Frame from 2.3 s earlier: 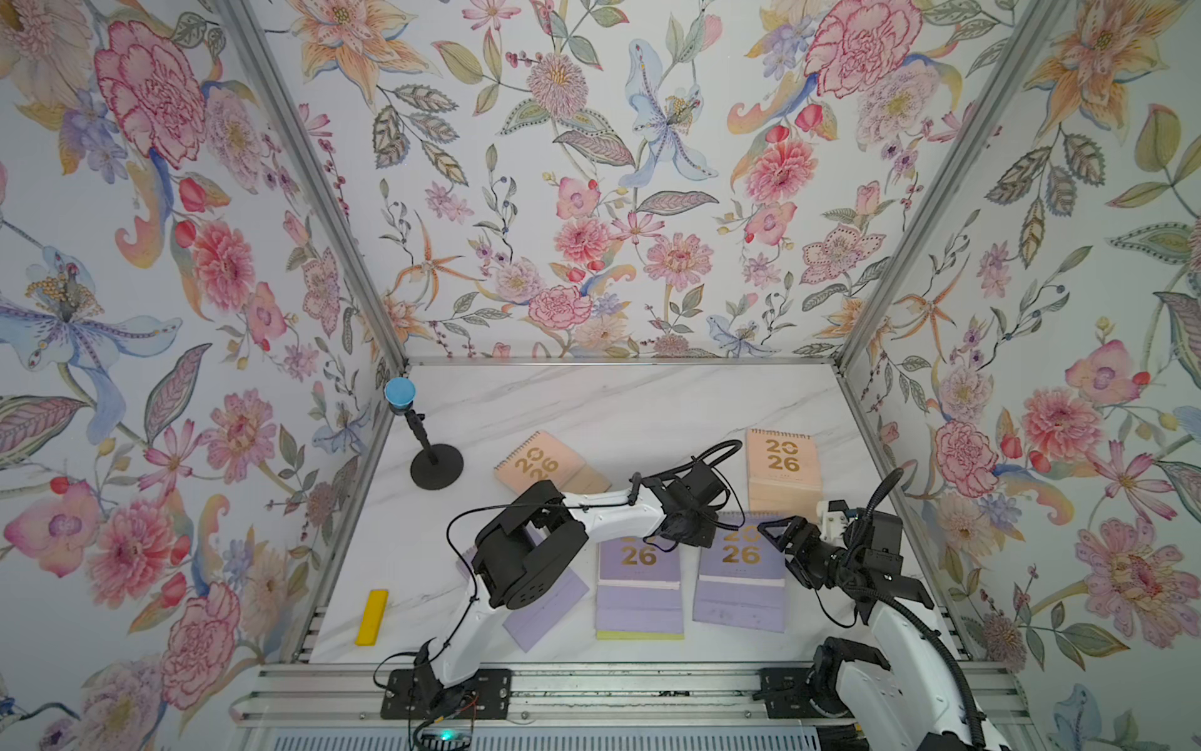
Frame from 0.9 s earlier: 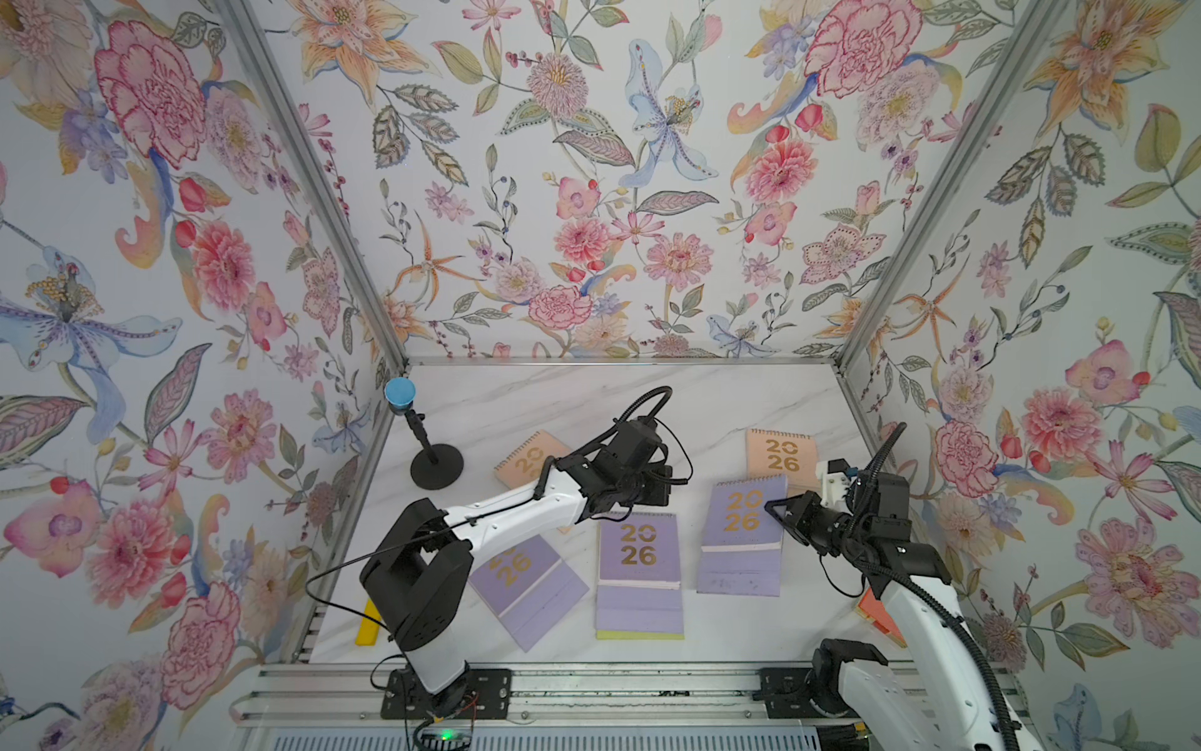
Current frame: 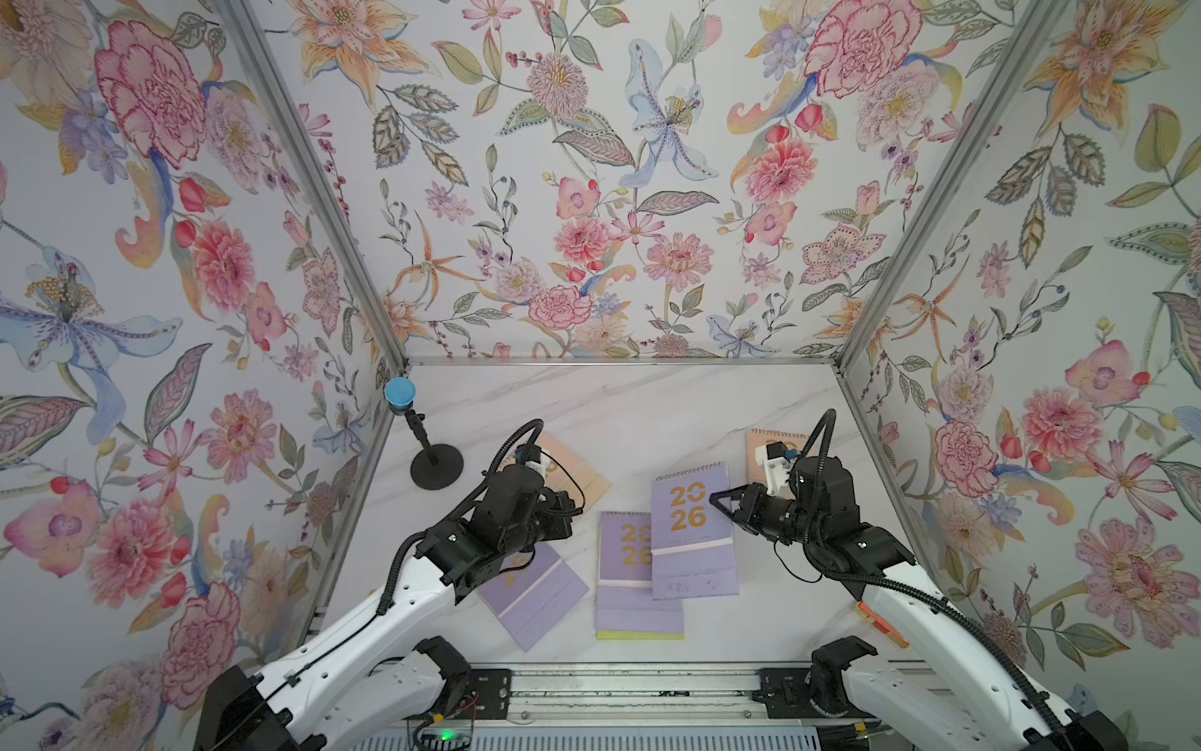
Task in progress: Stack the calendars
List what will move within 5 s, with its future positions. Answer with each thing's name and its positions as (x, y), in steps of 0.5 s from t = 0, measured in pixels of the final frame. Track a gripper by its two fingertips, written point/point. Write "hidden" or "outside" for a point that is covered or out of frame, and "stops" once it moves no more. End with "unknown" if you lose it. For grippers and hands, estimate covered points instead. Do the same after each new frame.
purple 2026 calendar: (692, 533) (677, 550) (679, 563) (671, 563) (650, 569) (639, 566) stops
robot's left gripper: (573, 504)/(573, 504) (562, 524)/(563, 524) (569, 524)/(570, 524) (568, 534)/(569, 534) (577, 537)/(577, 537) (585, 539)/(585, 539) (589, 541)/(589, 540) stops
robot's right gripper: (711, 498)/(714, 499) (696, 515)/(699, 517) (699, 530)/(701, 532) (691, 529)/(693, 531) (669, 535)/(671, 537) (658, 532)/(660, 533) (655, 529)/(656, 531) (658, 530)/(659, 532) (656, 531)/(663, 537) (659, 534)/(671, 543) (663, 531)/(677, 542)

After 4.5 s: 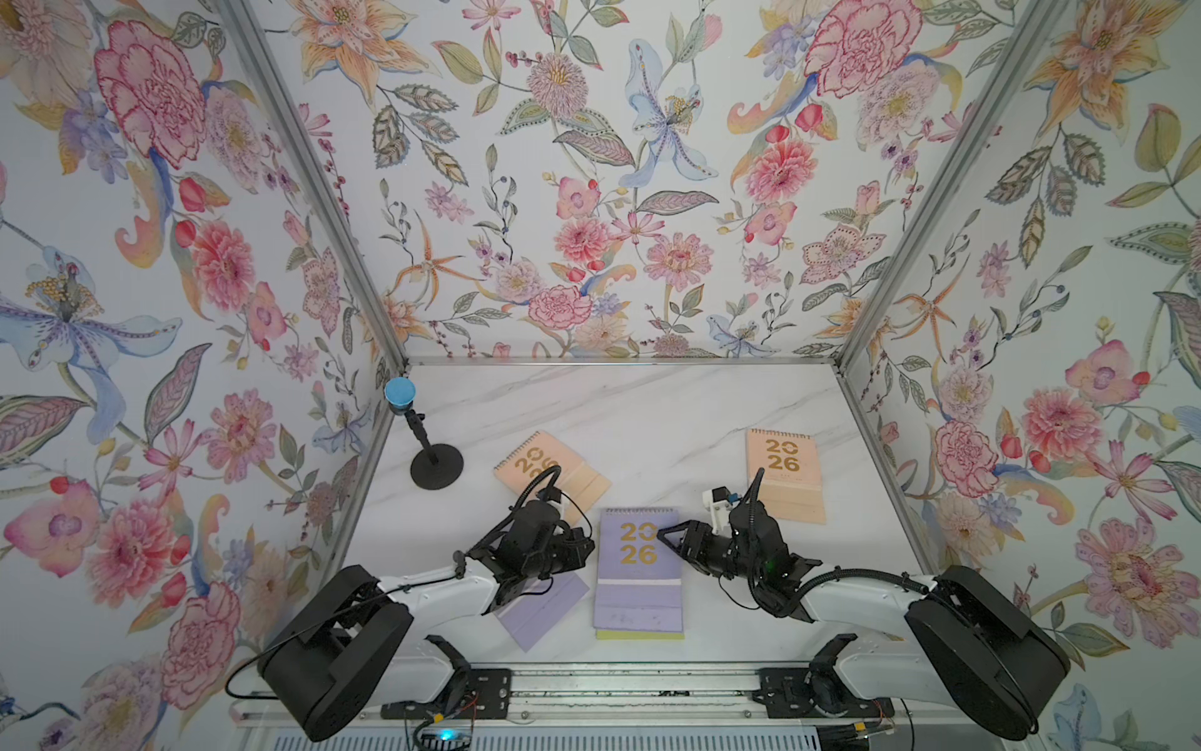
peach 2026 calendar: (784, 475) (784, 475) (784, 475) (784, 475) (784, 475) (765, 470) (745, 465) (731, 463) (720, 463) (709, 462) (699, 460)
robot's left gripper: (594, 545)/(594, 545) (594, 546)/(594, 545) (592, 545)/(593, 545) (606, 503)/(606, 503) (624, 478)/(625, 478) (635, 468)/(635, 467) (647, 454)/(647, 454) (670, 431)/(671, 431) (677, 429)/(677, 429) (670, 441)/(671, 441) (667, 443)/(668, 443)
robot's right gripper: (659, 534)/(671, 543) (662, 532)/(676, 543) (672, 522)/(688, 534) (757, 461)/(777, 486) (804, 433)/(833, 465) (793, 438)/(825, 465) (755, 441)/(787, 463) (756, 443)/(788, 466) (724, 426)/(753, 446) (717, 434)/(745, 454) (709, 437)/(736, 457)

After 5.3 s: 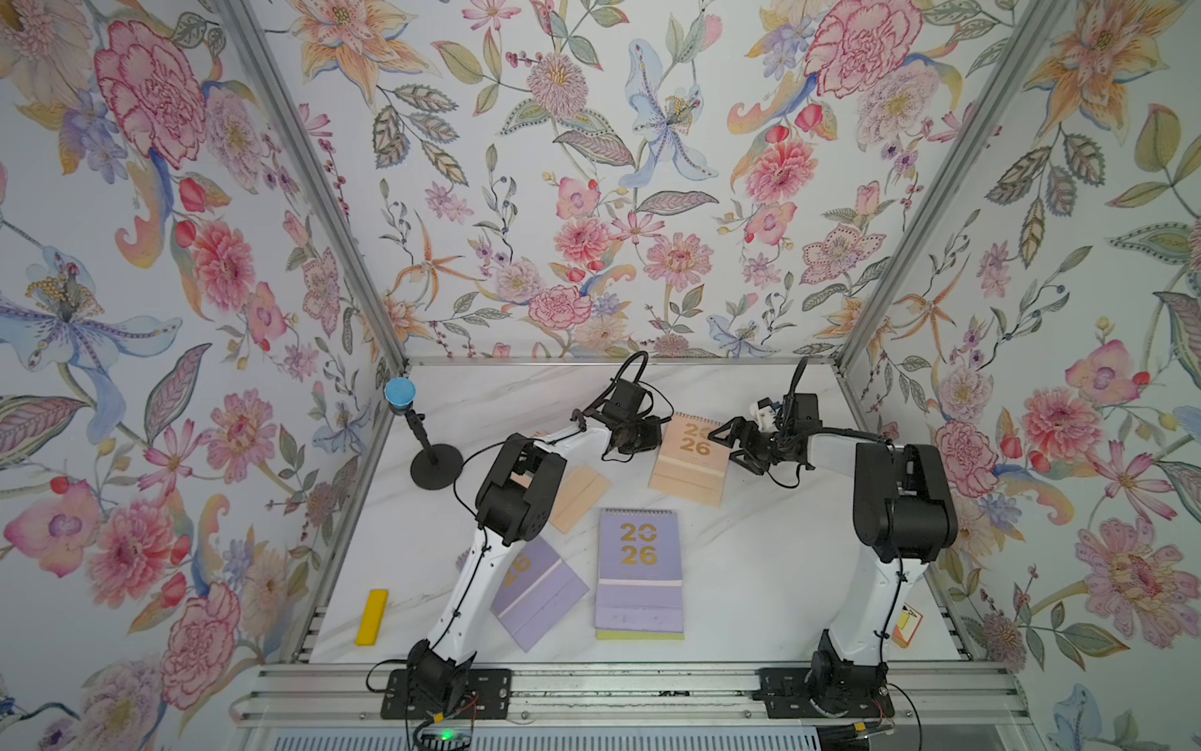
peach 2026 calendar: (692, 458) (689, 458) (689, 449) (694, 447) (700, 438) (681, 450) (665, 482) (658, 522) (644, 551) stops
robot's left gripper: (662, 440)/(662, 440) (659, 437)/(659, 437) (659, 439)/(660, 439) (659, 441)/(660, 441) (638, 415)/(638, 414) (598, 446)/(599, 446) (584, 484)/(584, 484) (591, 501)/(592, 501) (590, 526)/(590, 526) (594, 530)/(595, 530) (596, 534)/(597, 534)
robot's right gripper: (708, 436)/(727, 456) (716, 446)/(723, 458) (712, 437)/(715, 445) (715, 438)/(716, 440) (739, 422)/(741, 424) (697, 434)/(699, 436) (691, 473)/(694, 475) (682, 504)/(684, 505) (667, 537)/(669, 538) stops

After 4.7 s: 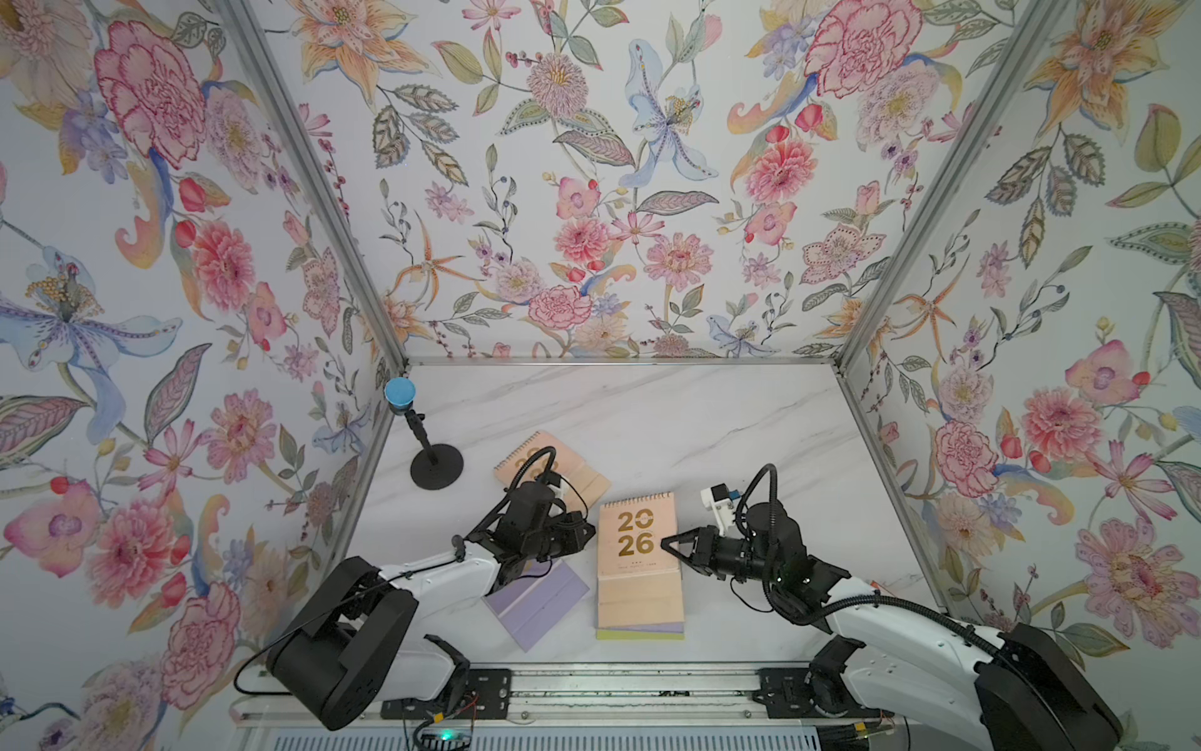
peach 2026 calendar: (552, 479) (552, 479) (552, 479) (552, 479) (552, 479) (552, 479) (552, 479) (552, 479) (565, 471) (571, 465) (569, 455)
robot's left gripper: (594, 531)/(595, 530) (597, 534)/(597, 534) (597, 534)/(598, 534) (597, 534)/(598, 534) (597, 535)/(598, 535) (571, 515)/(572, 514) (515, 486)/(516, 485) (509, 488)/(509, 488) (521, 473)/(521, 472) (532, 462)/(533, 462) (536, 458)/(537, 457)
robot's right gripper: (662, 543)/(664, 544) (661, 544)/(662, 545) (662, 544)/(666, 548) (673, 540)/(678, 544) (676, 538)/(683, 545) (687, 515)/(697, 524) (664, 466)/(679, 477) (610, 449)/(629, 459) (590, 447)/(611, 459) (584, 447)/(606, 461) (574, 443)/(587, 455)

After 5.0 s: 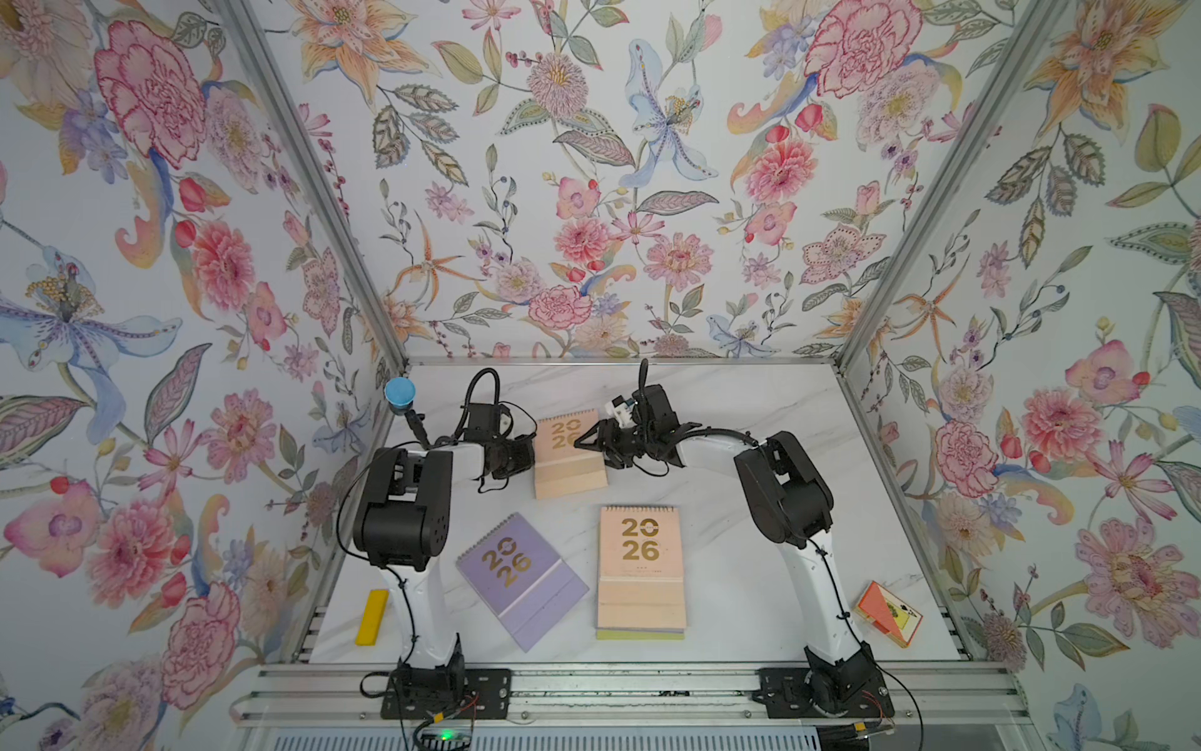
peach 2026 calendar: (569, 454) (570, 451) (596, 432) (623, 471) (638, 531) (642, 554) (644, 560) stops
robot's left gripper: (537, 458)/(537, 457) (539, 459)/(539, 459) (537, 431)/(538, 431) (568, 459)/(568, 459) (578, 494)/(579, 494) (588, 517)/(589, 516) (589, 523)/(589, 522) stops
robot's right gripper: (574, 444)/(586, 455) (580, 449)/(582, 450) (602, 425)/(604, 427) (633, 474)/(635, 476) (652, 535)/(653, 536) (653, 559)/(654, 560) (656, 564)/(658, 566) (657, 563)/(661, 568) (653, 560)/(664, 568) (663, 562)/(679, 571) (672, 555)/(692, 565)

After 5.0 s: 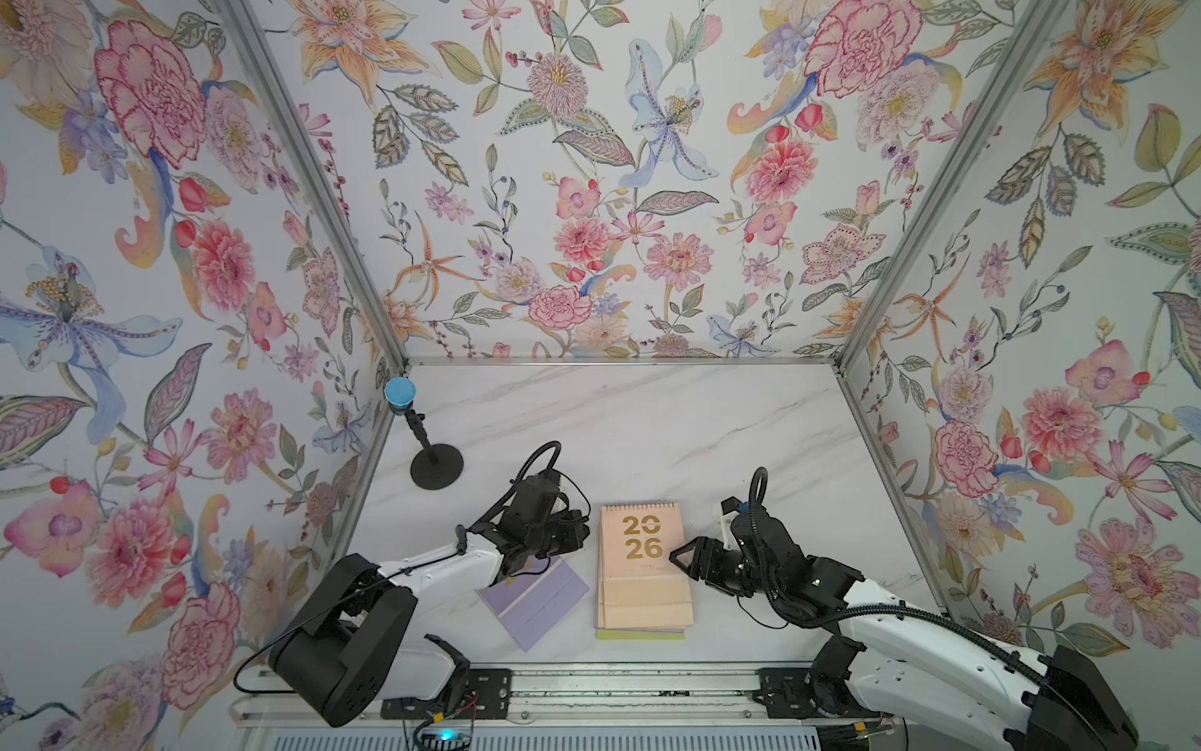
robot's left gripper: (588, 531)/(589, 531) (586, 543)/(587, 543) (596, 555)/(596, 555) (597, 556)/(598, 556) (593, 556)/(594, 556) (545, 535)/(546, 535) (495, 555)/(496, 554) (468, 560)/(469, 560) (467, 574)/(467, 573) stops
robot's right gripper: (671, 556)/(692, 566) (702, 554)/(722, 563) (699, 566)/(719, 571) (683, 569)/(701, 572) (691, 558)/(710, 561) (660, 513)/(681, 515) (560, 509)/(582, 504) (522, 528)/(545, 522) (521, 536)/(547, 530) stops

